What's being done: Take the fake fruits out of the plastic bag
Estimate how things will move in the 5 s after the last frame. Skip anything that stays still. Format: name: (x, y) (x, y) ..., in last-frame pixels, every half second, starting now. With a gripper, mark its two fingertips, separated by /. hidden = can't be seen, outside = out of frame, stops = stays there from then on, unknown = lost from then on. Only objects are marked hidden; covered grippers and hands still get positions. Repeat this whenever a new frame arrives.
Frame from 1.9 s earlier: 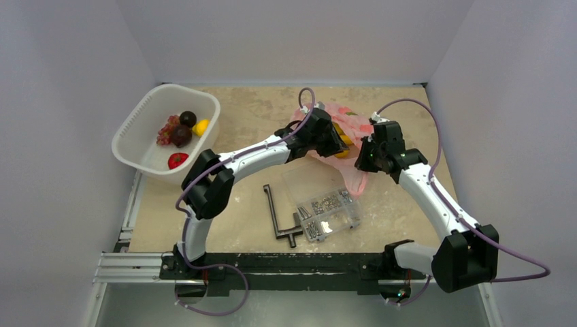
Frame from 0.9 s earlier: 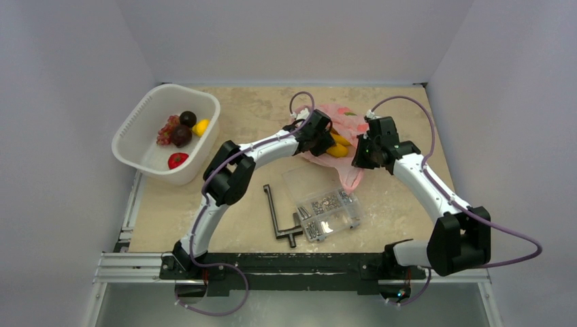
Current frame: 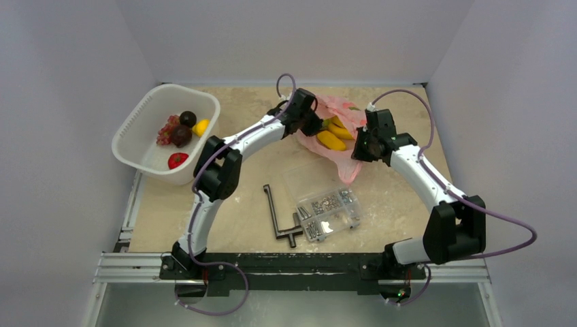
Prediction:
oblong yellow fruit: (331, 141) (331, 141) (331, 142) (332, 142) (332, 141) (331, 132) (334, 125) (332, 134) (333, 136) stops
robot's left gripper: (326, 128)/(327, 128) (329, 130)/(340, 121) (327, 142)/(336, 133) (321, 149)/(332, 137) (325, 142)/(330, 134) (325, 132)/(331, 125) (331, 120)/(337, 113) (323, 138)/(329, 131) (322, 132)/(332, 121) (328, 139)/(336, 130) (326, 140)/(334, 129)

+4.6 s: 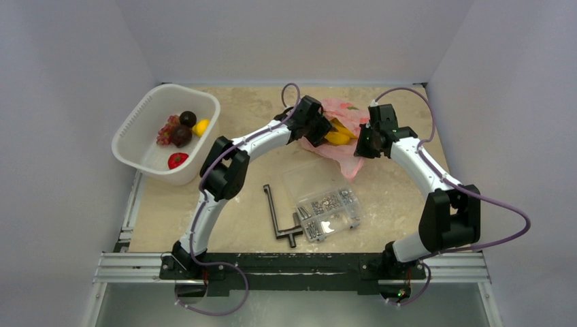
pink plastic bag: (337, 134) (338, 133) (338, 133) (337, 131) (335, 132) (332, 139) (329, 138) (329, 126) (333, 126) (345, 126) (349, 131)
oblong yellow fruit: (335, 137) (335, 137) (333, 138) (333, 131) (328, 135) (316, 156) (314, 151) (328, 107) (296, 99) (211, 108) (185, 125)
yellow banana: (342, 132) (342, 132) (342, 131) (344, 131) (341, 136) (332, 144) (326, 149) hidden (328, 132) hidden hidden
robot's left gripper: (328, 139)/(336, 131) (326, 140)/(334, 129) (328, 136)/(332, 131) (323, 133)/(328, 126) (325, 138)/(331, 131) (312, 166)/(318, 161) (309, 154)/(317, 154) (324, 104)/(330, 101) (316, 94)/(321, 89) (211, 104)/(218, 98) (172, 122)/(180, 116)
robot's right gripper: (355, 154)/(355, 154) (355, 153)/(355, 153) (355, 152)/(355, 152) (356, 152)/(356, 152) (356, 154)/(356, 154) (355, 155)/(355, 155) (352, 145)/(352, 145) (357, 113)/(357, 113) (357, 120)/(357, 120) (378, 119)/(378, 119) (385, 132)/(385, 132)

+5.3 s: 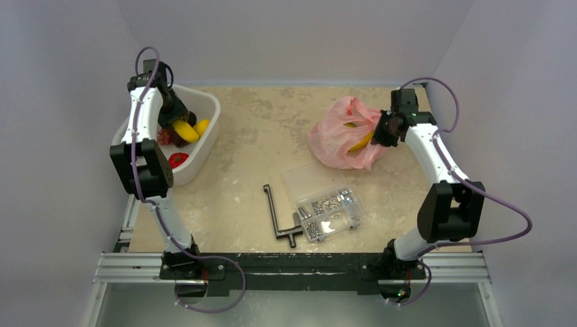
pink plastic bag: (346, 135) (344, 138) (343, 135) (344, 137) (341, 138) (342, 142) (340, 139) (332, 136) (336, 139) stops
oblong yellow fruit: (185, 130) (186, 150) hidden (183, 151) (183, 151) (183, 151) (183, 151) (183, 151) hidden (183, 151) (183, 151)
yellow banana: (360, 144) (356, 145) (347, 146) (348, 146) (346, 145) (342, 142) stops
round green-yellow fruit: (351, 127) (349, 133) (348, 137) (348, 139) (347, 137) (344, 132) (342, 131) stops
robot's left gripper: (175, 129)/(185, 122) (176, 125)/(195, 111) (301, 136)/(311, 133) (344, 155)/(344, 155) (333, 142)/(336, 142) (319, 127)/(330, 129) (314, 129)/(328, 131) (295, 99)/(304, 92) (315, 124)/(326, 124) (332, 142)/(342, 138) (334, 145)/(342, 135)
robot's right gripper: (373, 141)/(373, 141) (365, 150)/(365, 150) (356, 148)/(356, 148) (355, 149)/(355, 149) (355, 151)/(355, 151) (355, 152)/(355, 152) (355, 151)/(355, 151) (355, 163)/(355, 163) (356, 156)/(356, 156) stops

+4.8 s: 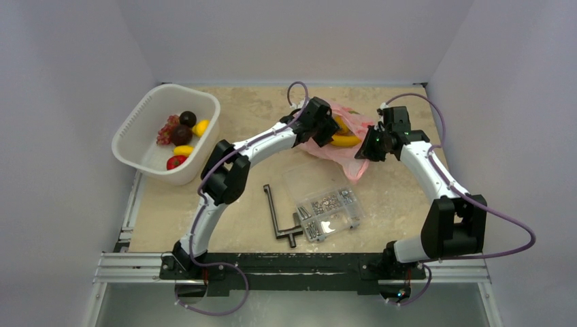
pink plastic bag: (337, 139) (336, 138) (335, 138) (335, 136) (336, 135) (336, 131) (337, 125) (337, 124) (335, 128) stops
yellow banana: (343, 140) (344, 139) (344, 138) (345, 136) (345, 136) (342, 138) (336, 145) (330, 145) (284, 142) (205, 119) (197, 128)
robot's left gripper: (334, 139)/(343, 130) (333, 151)/(338, 140) (334, 141)/(338, 128) (331, 140)/(335, 127) (331, 133)/(333, 128) (322, 116)/(323, 111) (314, 141)/(316, 136) (308, 138)/(311, 133) (252, 130)/(256, 127) (183, 111)/(187, 107) (167, 101)/(167, 101)
robot's right gripper: (356, 156)/(356, 156) (357, 154)/(357, 154) (358, 154)/(358, 154) (358, 152)/(358, 152) (360, 149)/(360, 149) (361, 150)/(361, 150) (365, 134)/(365, 134) (367, 139)/(367, 139) (363, 145)/(363, 145) (363, 152)/(363, 152) (363, 150)/(363, 150)

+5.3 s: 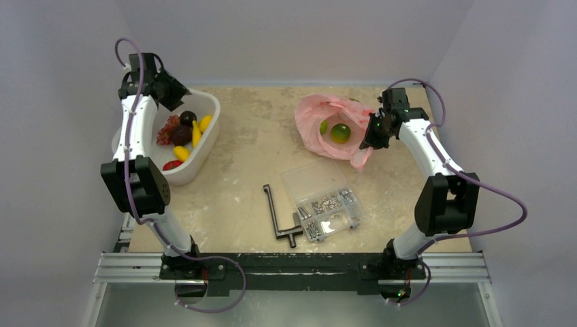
round green-yellow fruit: (340, 133) (339, 133) (338, 134) (338, 135) (338, 137) (340, 137) (336, 134) (320, 130) (291, 126) (242, 127) (175, 140)
robot's left gripper: (184, 102)/(190, 95) (278, 117)/(286, 110) (330, 134)/(340, 132) (328, 128)/(341, 128) (329, 133)/(350, 129) (335, 140)/(350, 133) (332, 139)/(345, 131) (331, 130)/(344, 121) (326, 135)/(339, 127) (232, 126)/(250, 122) (149, 142)/(167, 133)
robot's right gripper: (361, 147)/(361, 147) (356, 144)/(356, 144) (354, 143)/(354, 143) (354, 144)/(354, 144) (354, 144)/(354, 144) (355, 143)/(355, 143) (355, 147)/(355, 147) (359, 146)/(359, 146) (369, 137)/(369, 137) (372, 139)/(372, 139) (375, 142)/(375, 142)

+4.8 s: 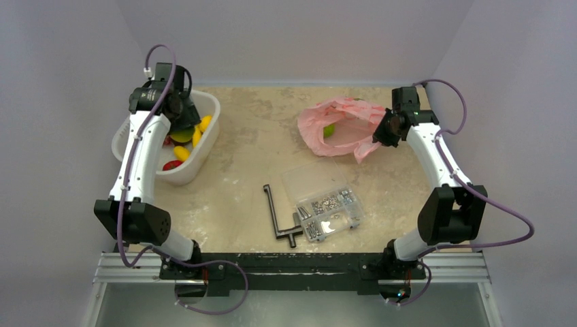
round green-yellow fruit: (181, 134) (162, 153) (163, 162) (164, 163) (160, 163) hidden (164, 163) stops
robot's left gripper: (172, 134)/(192, 126) (148, 154)/(166, 146) (153, 169)/(170, 160) (158, 172)/(179, 160) (172, 155)/(196, 141) (264, 154)/(283, 148) (325, 141)/(330, 140) (328, 130)/(338, 130) (323, 127)/(334, 128) (313, 119)/(331, 119) (312, 124)/(330, 117)
robot's right gripper: (375, 141)/(375, 141) (375, 137)/(375, 137) (375, 138)/(375, 138) (373, 138)/(373, 138) (370, 137)/(370, 137) (361, 140)/(361, 140) stops

